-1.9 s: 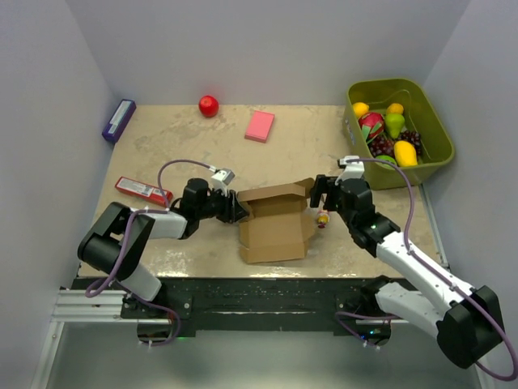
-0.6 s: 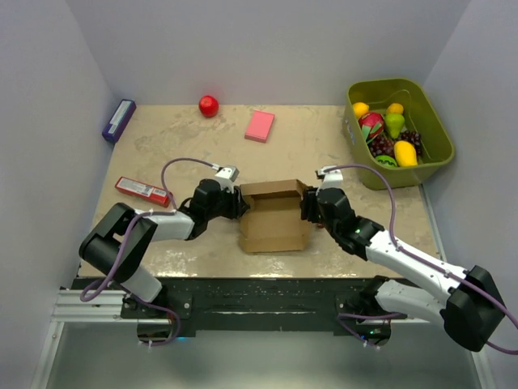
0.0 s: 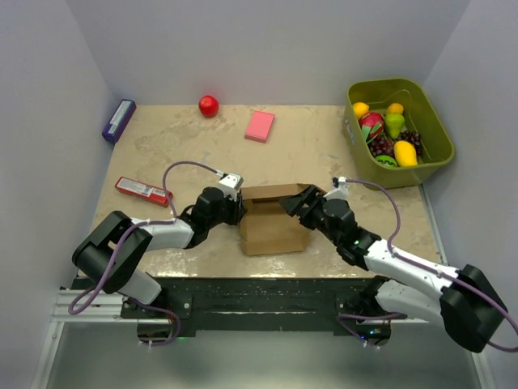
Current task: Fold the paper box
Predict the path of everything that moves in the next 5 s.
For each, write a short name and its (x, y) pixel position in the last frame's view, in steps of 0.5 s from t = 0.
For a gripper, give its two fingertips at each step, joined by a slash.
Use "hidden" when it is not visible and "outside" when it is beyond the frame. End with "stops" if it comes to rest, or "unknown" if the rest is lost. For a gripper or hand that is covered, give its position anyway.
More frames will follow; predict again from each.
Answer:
robot's left gripper: (240, 207)/(245, 209) (240, 207)/(245, 209) (241, 207)/(246, 210) (242, 209)/(247, 211) (238, 207)/(250, 213) (240, 210)/(247, 214) (249, 208)/(254, 210) (247, 206)/(260, 210) (249, 205)/(257, 207) (244, 200)/(246, 201) (252, 197)/(254, 198)
robot's right gripper: (280, 200)/(294, 209) (273, 195)/(281, 205) (275, 191)/(280, 199) (277, 190)/(277, 190) (277, 190)/(277, 190) (277, 189)/(277, 190) (279, 188)/(279, 188) (281, 188)/(281, 188) (281, 188)/(281, 188) (279, 188)/(279, 188) (287, 187)/(291, 192)

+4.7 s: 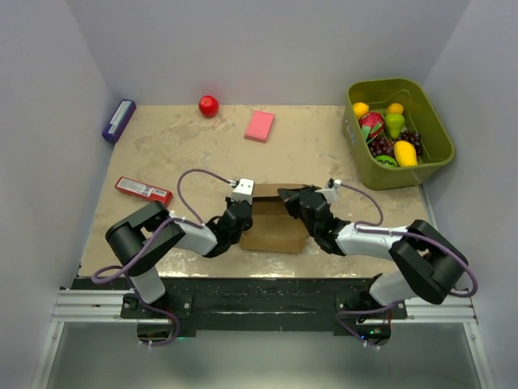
brown cardboard box: (274, 217) (269, 219) (257, 221) (253, 225) (252, 223) (248, 220) (245, 217) stops
robot's left gripper: (244, 200)/(246, 200) (244, 198)/(245, 199) (233, 201)/(235, 201) (232, 205)/(234, 205) (228, 197)/(230, 198) (222, 194)/(224, 194) (208, 198)/(231, 201) (204, 208)/(229, 212) (207, 185)/(227, 185) (211, 185)/(225, 183) (216, 185)/(223, 185)
robot's right gripper: (281, 190)/(281, 190) (295, 182)/(313, 192) (299, 208)/(325, 205) (299, 212)/(322, 208) (304, 213)/(304, 213) (294, 216)/(311, 212) (275, 203)/(297, 203) (262, 194)/(282, 197) (262, 192)/(281, 196) (262, 191)/(280, 196) (259, 190)/(276, 195)

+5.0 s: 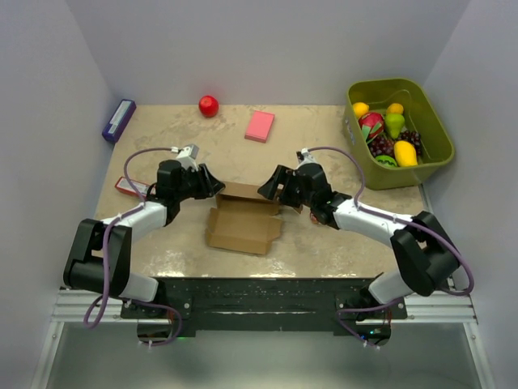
robot's right gripper: (259, 190)/(276, 195) (258, 191)/(269, 196) (261, 193)/(262, 195) (261, 187)/(267, 195) (277, 201)/(285, 203) (290, 210)/(291, 210) (280, 207)/(280, 207) (273, 211)/(273, 212) (270, 211)/(270, 211) (273, 208)/(281, 208) (274, 230)/(277, 230)

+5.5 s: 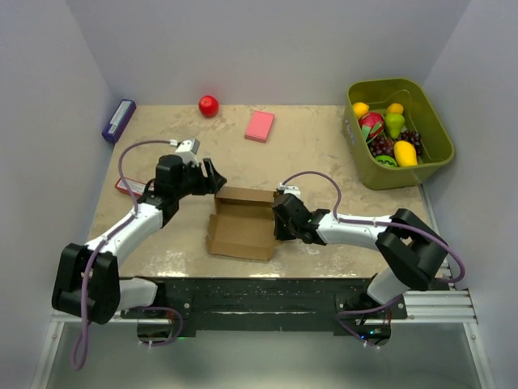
brown cardboard box: (243, 223) (243, 223) (243, 222) (252, 217) (257, 216) (259, 216) (257, 215) (255, 219) stops
robot's left gripper: (209, 179)/(225, 179) (257, 215)/(268, 222) (256, 254)/(265, 260) (264, 251)/(271, 255) (268, 250)/(275, 253) (271, 248)/(278, 252) (276, 247)/(283, 250) (276, 245)/(287, 251) (249, 224)/(268, 231) (207, 193)/(229, 193) (212, 202)/(228, 201)
robot's right gripper: (276, 232)/(279, 232) (275, 232)/(278, 232) (274, 231)/(278, 230) (275, 224)/(295, 222) (304, 201)/(329, 201) (311, 207)/(312, 206) (297, 207)/(297, 207) (289, 217)/(289, 217) stops

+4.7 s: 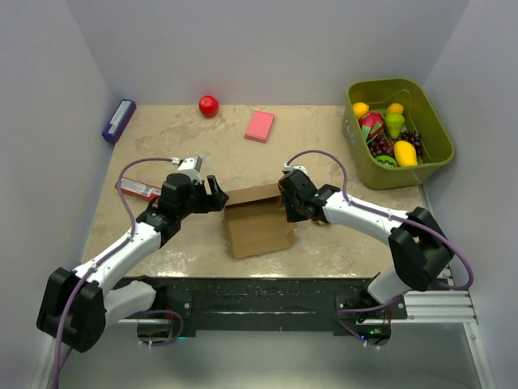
brown cardboard box: (258, 220) (258, 221) (258, 221) (258, 222) (259, 219) (259, 217) (259, 215) (258, 215) (257, 213) (256, 211) (255, 209)
robot's left gripper: (208, 197)/(227, 196) (216, 200)/(228, 199) (223, 198)/(230, 198) (224, 196)/(231, 197) (224, 194)/(231, 195) (225, 193)/(231, 193) (223, 191)/(230, 192) stops
robot's right gripper: (291, 216)/(292, 216) (291, 216)/(291, 216) (275, 218)/(276, 218) (257, 213)/(267, 212) (301, 182)/(321, 184) (292, 209)/(308, 207) (281, 202)/(296, 197) (273, 197)/(285, 191) (276, 195)/(279, 194) (276, 189)/(278, 189) (279, 189)/(281, 189)

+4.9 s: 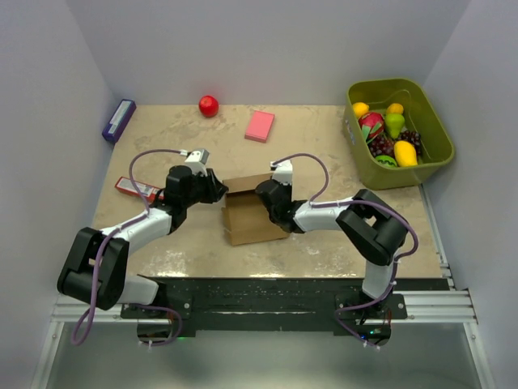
brown cardboard box: (255, 209) (253, 206) (252, 203) (252, 203) (247, 205) (241, 207) (235, 209) (248, 190) (261, 190) (258, 189) (253, 187)
robot's left gripper: (223, 188)/(227, 188) (222, 188)/(229, 189) (218, 186)/(234, 187) (217, 177)/(236, 178) (188, 163)/(208, 162) (181, 167)/(202, 167) (174, 163)/(196, 163) (178, 149)/(202, 152) (207, 167)/(227, 172) (227, 175)/(247, 181) (237, 173)/(237, 173)
robot's right gripper: (279, 189)/(281, 189) (277, 193)/(287, 193) (278, 201)/(300, 199) (275, 191)/(297, 184) (257, 186)/(273, 171) (256, 183)/(262, 175) (258, 174)/(260, 172) (279, 193)/(280, 193) (278, 201)/(279, 201) (277, 201)/(278, 201) (270, 195)/(288, 195)

